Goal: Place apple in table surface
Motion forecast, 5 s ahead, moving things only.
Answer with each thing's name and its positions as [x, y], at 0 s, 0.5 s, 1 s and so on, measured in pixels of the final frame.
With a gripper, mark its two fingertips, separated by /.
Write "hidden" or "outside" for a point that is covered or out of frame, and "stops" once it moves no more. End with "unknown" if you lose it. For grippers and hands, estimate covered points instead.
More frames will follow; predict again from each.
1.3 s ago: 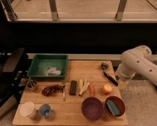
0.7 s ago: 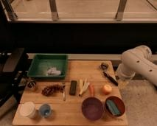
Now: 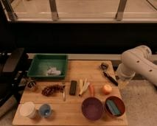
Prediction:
red-yellow apple: [107, 89] [107, 89] [107, 89] [107, 89] [107, 89] [107, 89] [107, 89] [107, 89] [106, 90] [105, 87] [103, 79]
robot's right gripper: [121, 89]/[117, 75] [121, 89]/[117, 75] [121, 89]/[117, 75] [116, 91]/[111, 77] [114, 90]/[110, 77] [113, 92]/[110, 79] [113, 93]/[110, 81] [111, 95]/[108, 83] [109, 92]/[108, 87] [108, 88]/[107, 85] [107, 77]/[106, 74]

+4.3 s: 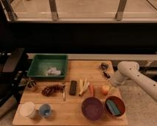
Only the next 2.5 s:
red-yellow apple: [106, 90] [104, 82] [102, 75] [100, 75] [97, 79] [96, 81]
robot's right gripper: [108, 90]/[107, 88] [107, 81]/[107, 78] [105, 73]/[105, 70] [101, 76]/[101, 74] [99, 80]/[99, 78] [100, 84]/[98, 77]

